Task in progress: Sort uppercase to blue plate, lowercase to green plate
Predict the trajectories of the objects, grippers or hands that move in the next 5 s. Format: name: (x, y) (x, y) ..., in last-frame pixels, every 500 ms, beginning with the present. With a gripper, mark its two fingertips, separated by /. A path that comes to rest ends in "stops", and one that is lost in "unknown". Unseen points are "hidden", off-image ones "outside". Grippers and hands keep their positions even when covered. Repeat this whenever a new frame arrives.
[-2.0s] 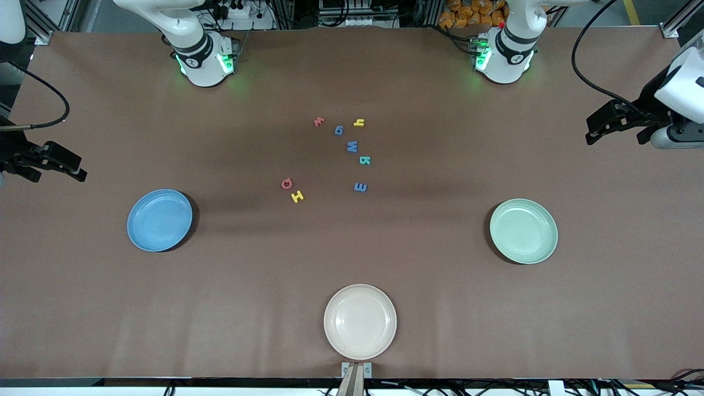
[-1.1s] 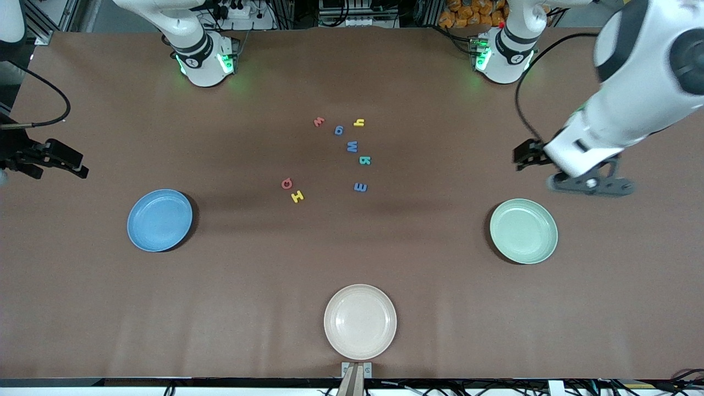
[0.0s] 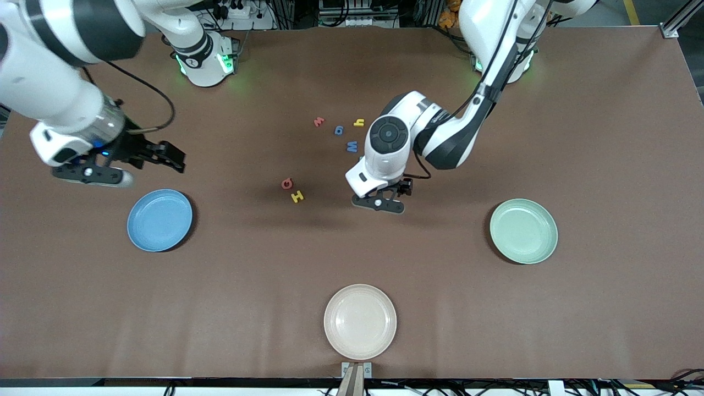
robot's left gripper: (366, 188)/(396, 193) (354, 193)/(382, 199) (346, 190)/(373, 197) (346, 188)/(372, 195) (349, 186)/(373, 191) (350, 185)/(372, 190) (352, 186)/(371, 190) (355, 188)/(367, 190) (366, 195)/(379, 196) (465, 220)/(479, 220) (519, 226)/(532, 227)
robot's right gripper: (145, 166)/(183, 170) (196, 185)/(229, 190) (224, 192)/(254, 198) (250, 196)/(277, 202) (269, 194)/(296, 199) (273, 200)/(301, 201) (279, 201)/(307, 197) (287, 200)/(313, 193) stops

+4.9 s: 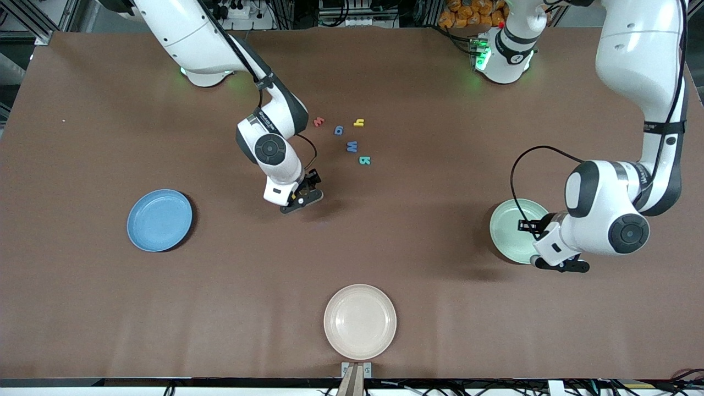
yellow letter H: hidden (298, 197) (298, 198) (290, 205) (263, 216) (213, 224) (173, 225) hidden hidden hidden hidden
robot's left gripper: (521, 227)/(534, 228) (521, 228)/(537, 229) (501, 226)/(535, 235) (427, 184)/(461, 189) (359, 142)/(390, 144) (333, 134)/(361, 135) (326, 128)/(352, 130) (326, 132)/(349, 135) (326, 130)/(347, 133) (330, 128)/(348, 131) (335, 132)/(342, 133)
robot's right gripper: (289, 198)/(312, 187) (291, 199)/(306, 192) (294, 200)/(304, 195) (288, 203)/(297, 199) (264, 214)/(273, 209) (205, 225)/(215, 220) (161, 226)/(170, 219) (154, 230)/(170, 217) (183, 221)/(200, 212) (232, 204)/(250, 199) (260, 190)/(278, 189)

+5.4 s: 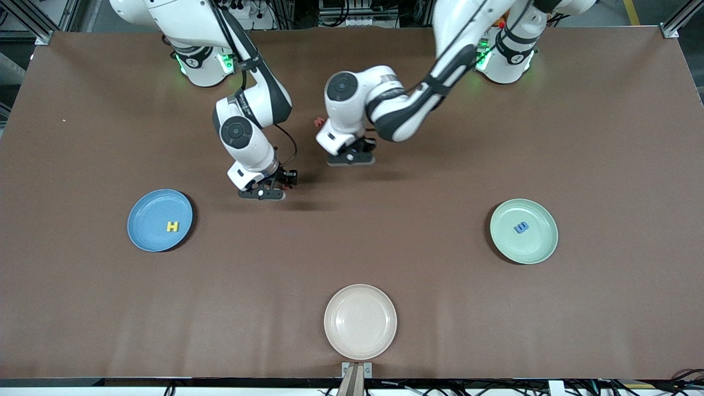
robot's left gripper: (350, 158)/(358, 157) (427, 204)/(436, 203) (510, 229)/(519, 229) (508, 231)/(530, 235) (446, 206)/(477, 216) (352, 144)/(380, 155) (330, 126)/(355, 135) (330, 127)/(354, 135) (329, 127)/(354, 135) (341, 140)/(368, 152) (364, 161)/(392, 171)

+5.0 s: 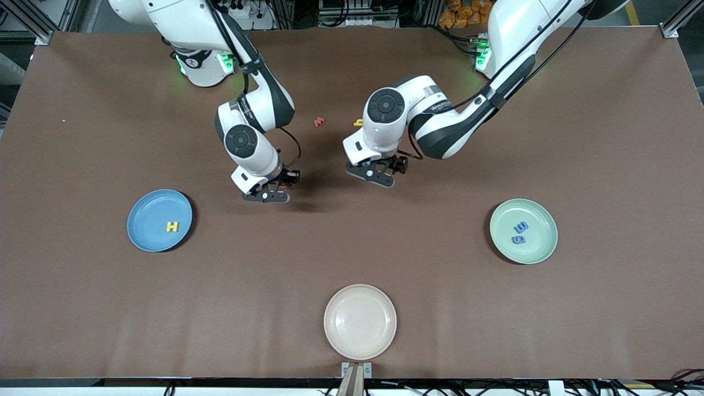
red letter Q: (283, 187) (250, 199) (218, 212) hidden hidden hidden hidden (145, 235) hidden hidden hidden
robot's left gripper: (364, 160)/(392, 171) (360, 156)/(388, 167) (322, 119)/(348, 131) (313, 113)/(334, 124) (311, 118)/(329, 128) (311, 117)/(329, 126) (313, 119)/(328, 126) (318, 124)/(325, 128) (334, 155)/(343, 156) (421, 209)/(430, 209) (521, 232)/(531, 232)
robot's right gripper: (278, 183)/(289, 183) (275, 185)/(286, 185) (222, 207)/(233, 205) (156, 222)/(169, 218) (132, 228)/(144, 222) (132, 233)/(159, 222) (140, 231)/(171, 222) (134, 238)/(167, 229) (136, 244)/(169, 237) (141, 247)/(174, 239) (188, 222)/(222, 221)

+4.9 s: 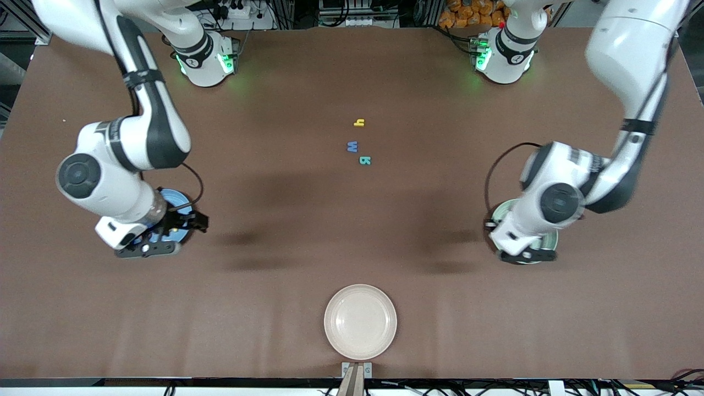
robot's left gripper: (501, 231)/(511, 230) (529, 234)/(538, 234) (525, 236)/(555, 238) (513, 223)/(547, 230) (515, 208)/(553, 215) (513, 202)/(550, 209) stops
robot's right gripper: (172, 231)/(206, 228) (236, 194)/(269, 199) (296, 168)/(327, 177) (337, 156)/(364, 166) (348, 157)/(374, 166) (352, 162)/(377, 169) (356, 162)/(378, 168) (357, 163)/(376, 167) (359, 163)/(376, 166) stops

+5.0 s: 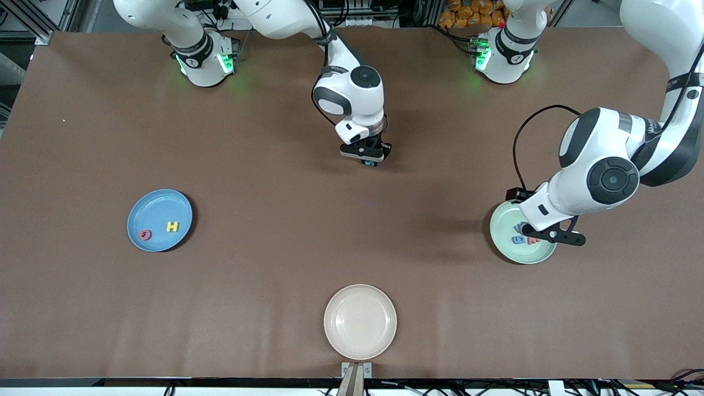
teal letter R: (368, 163) (368, 163) (365, 166) hidden hidden hidden hidden (144, 231) (154, 212) (157, 209) (161, 207)
robot's left gripper: (514, 201)/(550, 208) (511, 201)/(548, 207) (506, 200)/(542, 207) (487, 194)/(521, 201) (438, 173)/(470, 183) (375, 137)/(399, 156) (357, 130)/(372, 151) (350, 121)/(361, 141) (356, 120)/(367, 138) (355, 115)/(365, 131) (351, 114)/(360, 129)
robot's right gripper: (364, 162)/(375, 164) (364, 162)/(375, 164) (360, 165)/(370, 167) (347, 178)/(358, 180) (311, 203)/(323, 203) (256, 231)/(268, 229) (186, 242)/(198, 237) (141, 234)/(152, 227) (149, 213)/(159, 207) (148, 214)/(164, 204) (151, 207)/(171, 199)

